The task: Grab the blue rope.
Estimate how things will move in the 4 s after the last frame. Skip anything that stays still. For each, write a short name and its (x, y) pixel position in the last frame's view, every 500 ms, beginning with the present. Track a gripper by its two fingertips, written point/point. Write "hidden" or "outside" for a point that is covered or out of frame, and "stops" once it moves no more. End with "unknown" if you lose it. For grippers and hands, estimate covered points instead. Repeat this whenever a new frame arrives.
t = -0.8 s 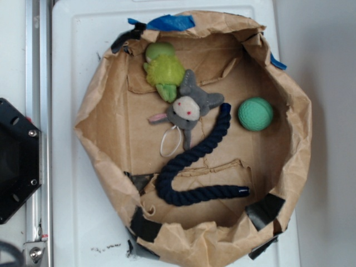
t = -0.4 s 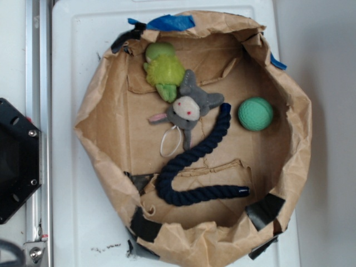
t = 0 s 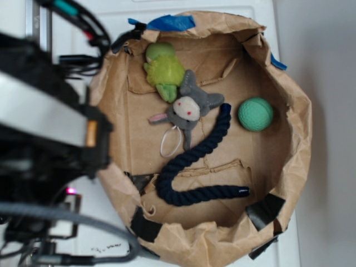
dark blue rope: (196, 165) (196, 165) (196, 165) (196, 165) (197, 166) (196, 166) (195, 165) (187, 160) (175, 151)
green ball: (255, 114) (255, 114) (255, 114) (253, 114) (251, 114) (249, 112) (246, 110) (250, 112) (255, 114)
robot's right gripper: (85, 119)/(77, 200) (172, 110)/(165, 176) (194, 101)/(191, 155) (210, 134)/(211, 185) (220, 166)/(220, 218) (226, 175)/(221, 223) (224, 176)/(222, 205) (221, 179)/(220, 198) (207, 157)/(206, 180)

